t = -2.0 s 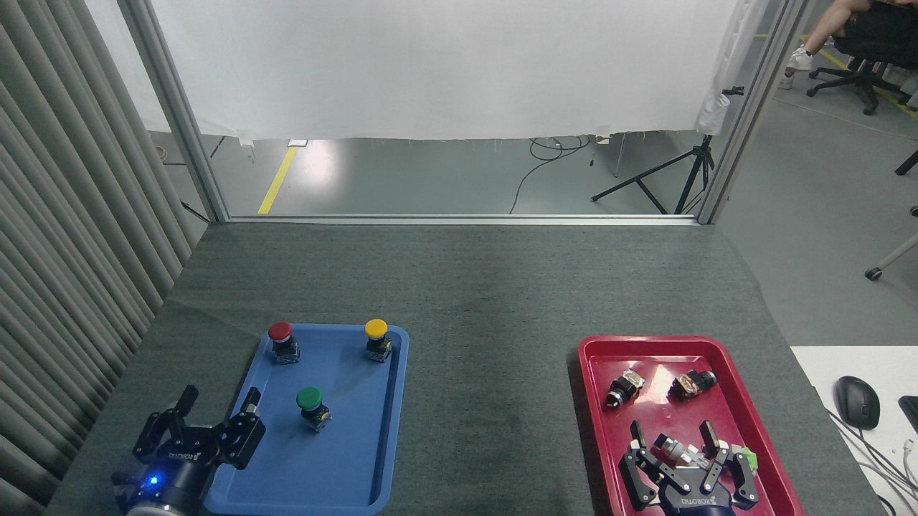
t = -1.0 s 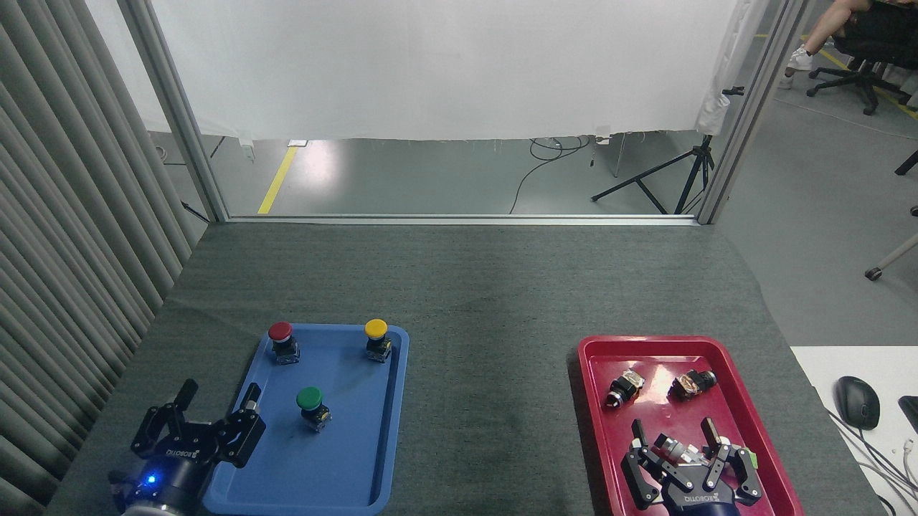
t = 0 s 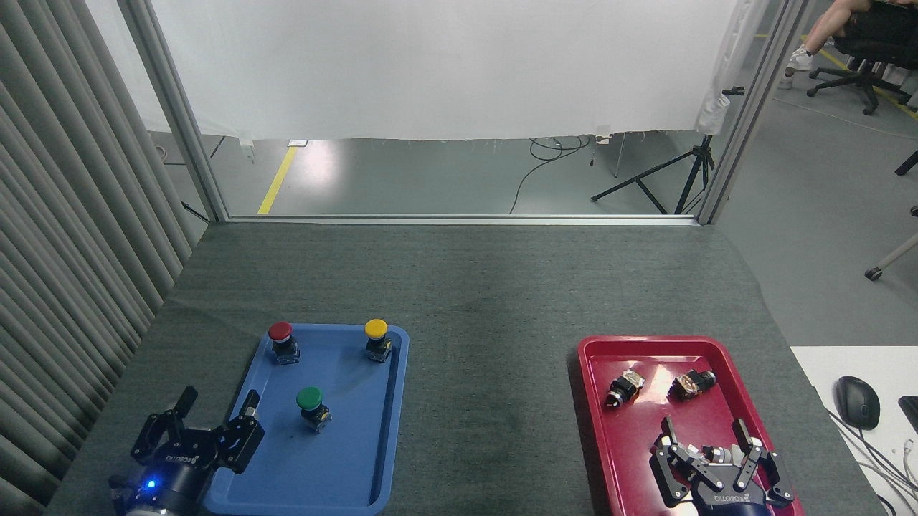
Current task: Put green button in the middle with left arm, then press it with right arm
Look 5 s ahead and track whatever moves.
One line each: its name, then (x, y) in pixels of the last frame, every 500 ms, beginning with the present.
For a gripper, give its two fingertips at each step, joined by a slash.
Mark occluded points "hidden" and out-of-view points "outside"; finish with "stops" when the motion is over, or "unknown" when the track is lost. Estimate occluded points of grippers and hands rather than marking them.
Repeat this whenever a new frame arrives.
green push button: (313, 409) (313, 409) (313, 409) (313, 409) (313, 409) (314, 409) (329, 384) (451, 384) (493, 404) (494, 415) (495, 418)
robot's left gripper: (194, 384)/(251, 386) (193, 385)/(250, 387) (193, 386)/(250, 387) (272, 405)/(319, 426) (284, 393)/(328, 412) (304, 388)/(322, 395) (333, 368)/(333, 368) (465, 361)/(465, 361) (500, 395)/(500, 395) (472, 393)/(515, 425) (438, 390)/(483, 422)
robot's right gripper: (735, 421)/(669, 420) (740, 421)/(674, 419) (756, 412)/(689, 409) (767, 401)/(699, 401) (768, 399)/(700, 399) (770, 401)/(702, 400) stops

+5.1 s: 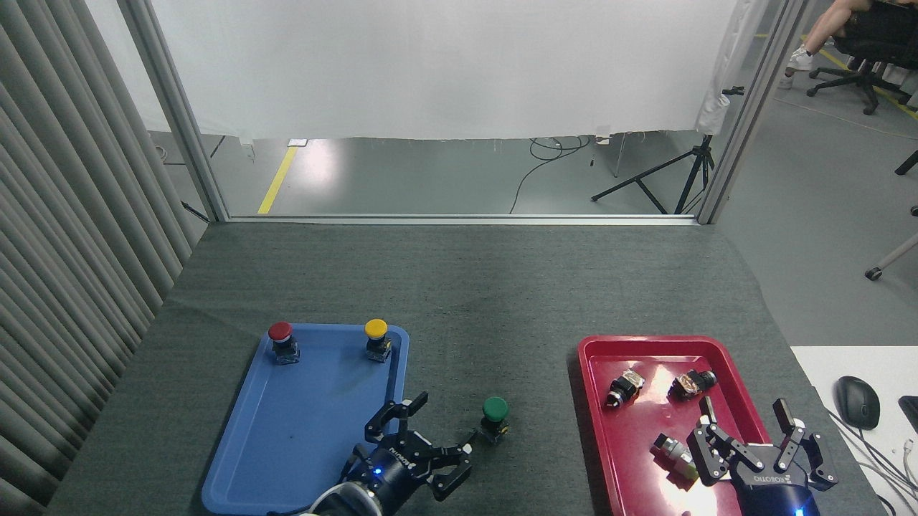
robot's left gripper: (423, 391)/(468, 421) (226, 407)/(285, 407) (183, 410)/(244, 412) (178, 408)/(238, 410) (160, 412)/(219, 411) (151, 425)/(210, 421) (148, 421)/(208, 418) (154, 411)/(213, 411) (150, 406)/(210, 406) (144, 407)/(204, 407) (137, 410)/(198, 410)
robot's right gripper: (776, 401)/(707, 399) (776, 401)/(707, 400) (776, 401)/(707, 400) (777, 401)/(708, 399) (776, 401)/(707, 399) (777, 401)/(708, 399) (777, 401)/(708, 399) (781, 401)/(711, 398) (779, 404)/(710, 402) (650, 389)/(623, 392) (531, 385)/(531, 385)

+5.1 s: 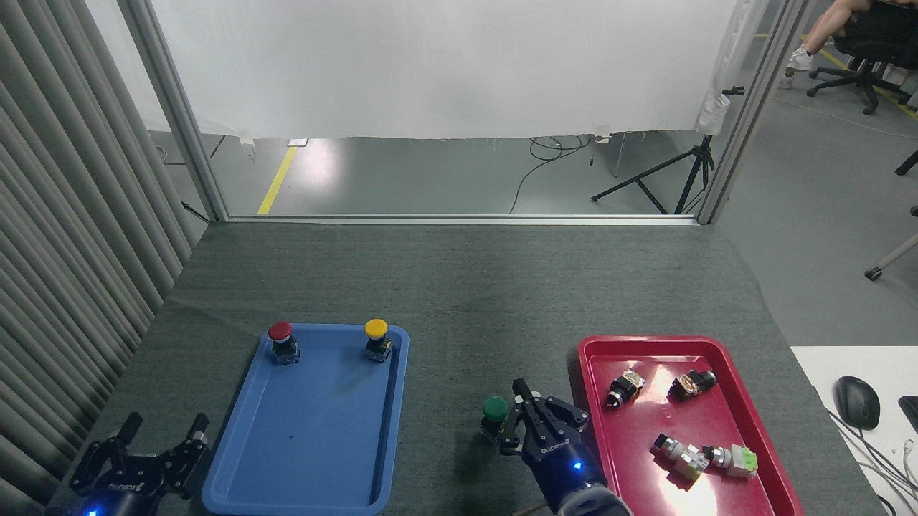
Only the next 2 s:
robot's right gripper: (515, 383)/(515, 383) (485, 397)/(484, 398) (492, 396)/(479, 400) (583, 357)/(525, 367) (734, 412)/(668, 411)

